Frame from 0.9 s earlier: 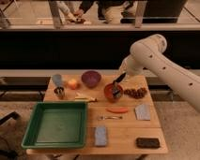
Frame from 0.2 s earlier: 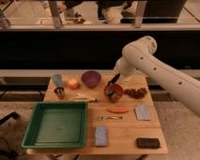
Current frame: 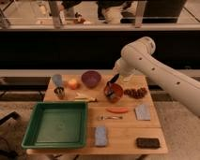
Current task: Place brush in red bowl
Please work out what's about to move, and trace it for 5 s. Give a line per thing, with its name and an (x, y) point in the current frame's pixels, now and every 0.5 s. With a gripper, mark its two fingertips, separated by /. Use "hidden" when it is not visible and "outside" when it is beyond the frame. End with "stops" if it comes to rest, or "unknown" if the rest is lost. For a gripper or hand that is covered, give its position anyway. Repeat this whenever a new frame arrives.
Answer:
black-handled dish brush: (111, 86) (109, 85) (108, 84) (112, 81) (115, 81) (117, 83) (117, 84) (116, 86) (115, 87) stops
robot's right gripper: (117, 76)/(116, 75) (114, 75)/(113, 74) (113, 73)/(112, 72) (115, 71)/(114, 70) (119, 71)/(118, 70) (120, 72)/(119, 71) (120, 75)/(119, 74) (120, 77)/(119, 76) (119, 78)/(118, 77) (118, 79)/(117, 78) (118, 80)/(117, 79)

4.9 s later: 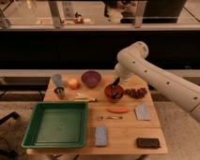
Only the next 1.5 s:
robot's right gripper: (118, 79)/(117, 79) (118, 82)/(115, 79) (123, 86)/(110, 75) (125, 88)/(109, 75)

